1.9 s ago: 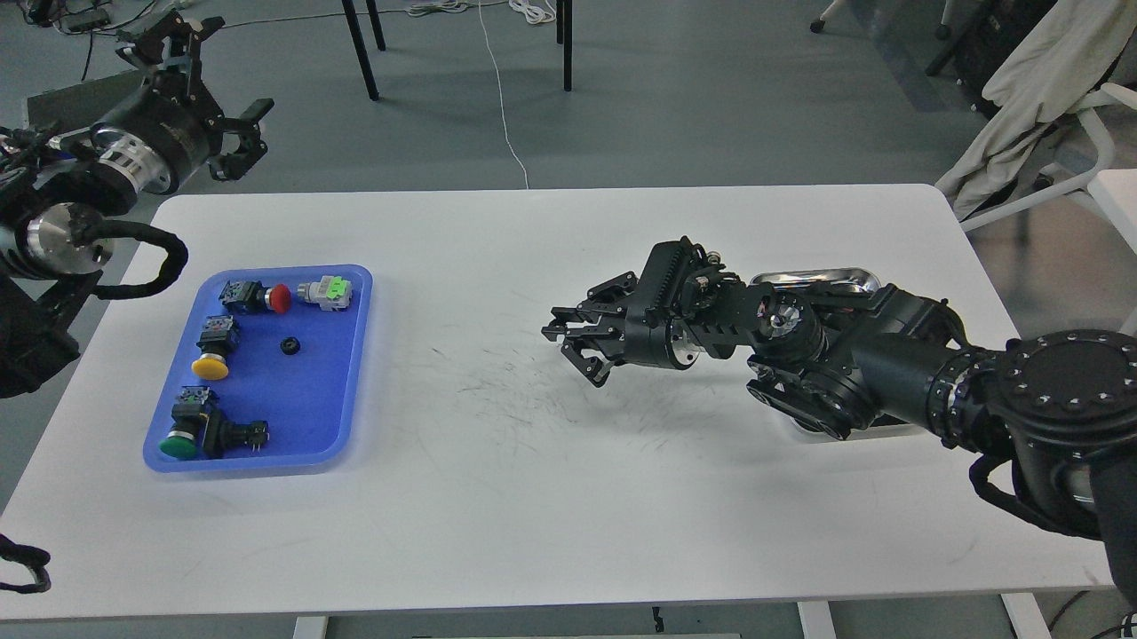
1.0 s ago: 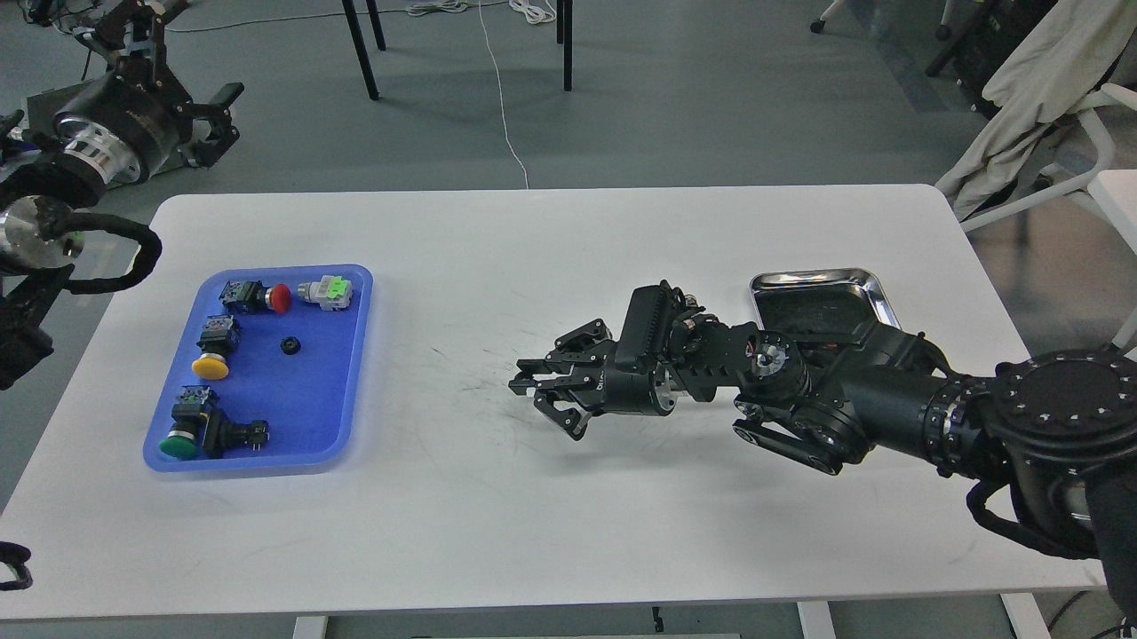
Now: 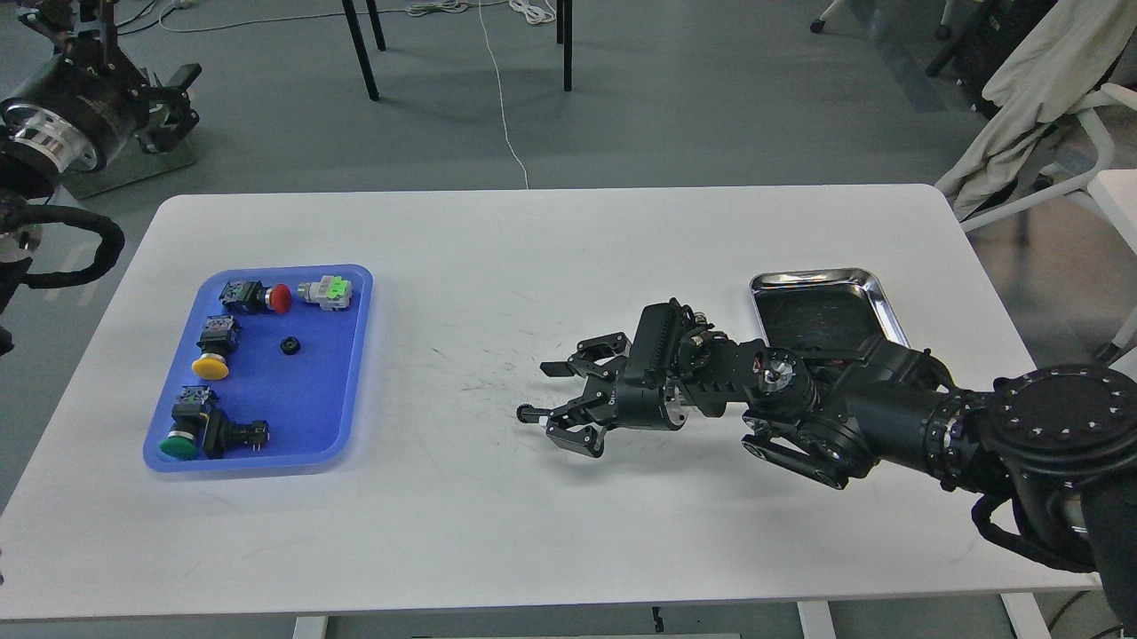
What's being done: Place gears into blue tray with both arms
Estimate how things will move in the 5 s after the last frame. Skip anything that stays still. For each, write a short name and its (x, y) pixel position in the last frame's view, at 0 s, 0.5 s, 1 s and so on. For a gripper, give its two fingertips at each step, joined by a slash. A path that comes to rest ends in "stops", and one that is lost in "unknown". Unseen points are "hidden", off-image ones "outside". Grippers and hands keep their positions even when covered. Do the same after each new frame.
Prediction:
robot's left gripper: outside/(194, 64) outside/(194, 67) (246, 21)/(278, 100) (375, 102)/(371, 167) (468, 267)/(431, 288) (482, 297)/(446, 301) (497, 397)/(463, 361) (527, 426)/(500, 371) (550, 426)/(528, 378) (554, 438)/(535, 398) (548, 428)/(533, 396)
robot's right gripper: (532, 423)/(550, 376) (509, 247)/(552, 212) (653, 77)/(702, 84) (911, 2)/(931, 60) (1012, 63)/(1014, 131) (1022, 95)/(1022, 162) (1028, 93)/(1027, 160) (1041, 101)/(1040, 167) (1078, 117)/(1073, 185) (1082, 121)/(1078, 189) (1088, 124)/(1085, 192)

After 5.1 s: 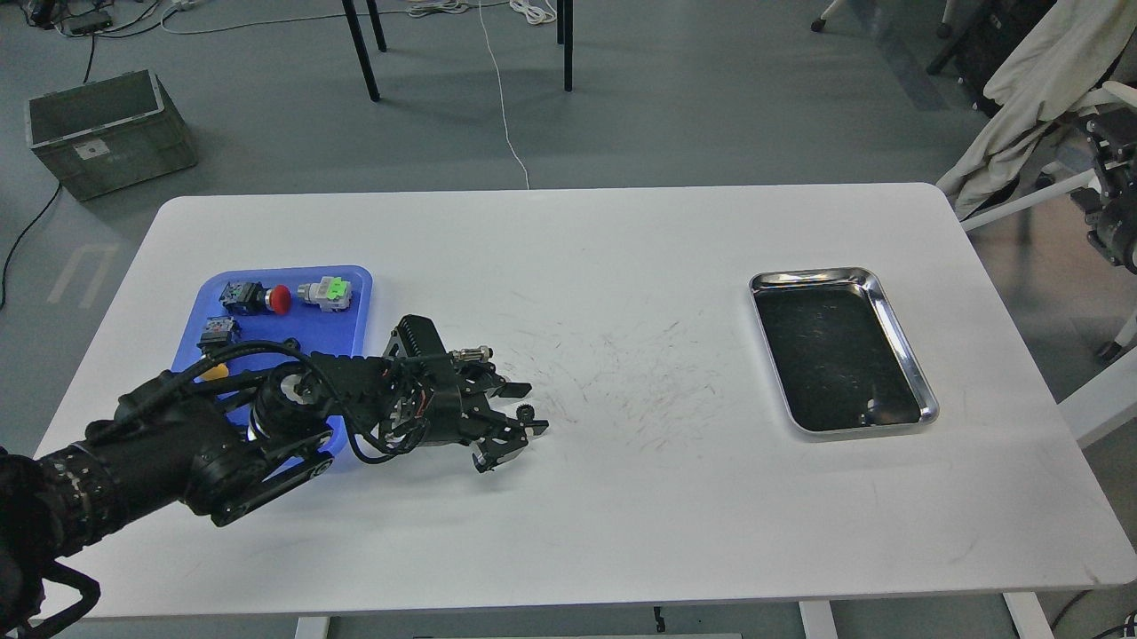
small black gear: (526, 414) (526, 414) (489, 399) (367, 327) (330, 345) (301, 371) (294, 380) (289, 388) stops
robot's left gripper: (547, 426)/(533, 397) (539, 418)/(533, 405) (505, 403)/(503, 399) (384, 326)/(381, 321) (334, 366)/(331, 362) (312, 370)/(308, 366) (301, 370)/(296, 364) (299, 380)/(279, 357) (302, 364)/(268, 337) (273, 246)/(228, 237) (265, 121)/(237, 148)
robot's right gripper: (1088, 124)/(1086, 192) (1092, 131)/(1090, 197) (1091, 138)/(1090, 204) (1084, 142)/(1083, 208) (1086, 142)/(1085, 208) (1089, 142)/(1089, 207) (1091, 141)/(1091, 206) (1092, 140)/(1091, 206) (1095, 140)/(1094, 206) (1109, 126)/(1107, 194) outside/(1135, 161)

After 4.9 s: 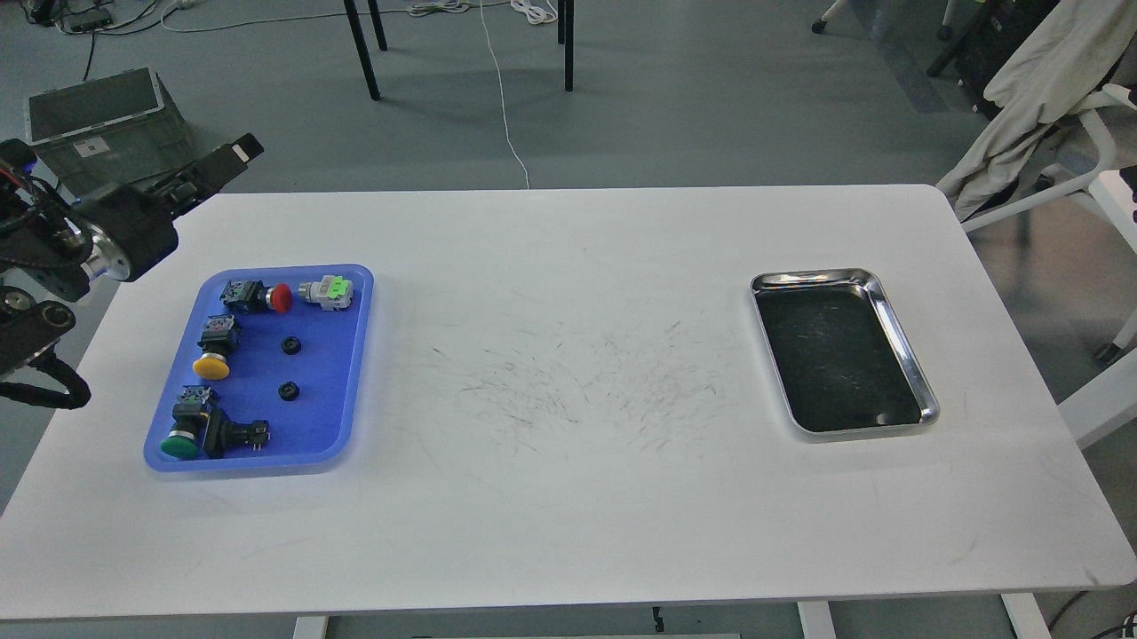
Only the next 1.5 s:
robot's left gripper: (260, 133)/(229, 157) (195, 35)/(203, 95) (288, 18)/(313, 97) (302, 32)/(335, 111)
robot's right gripper: outside outside/(1119, 140) outside/(1090, 114) (1070, 58)/(1012, 132)

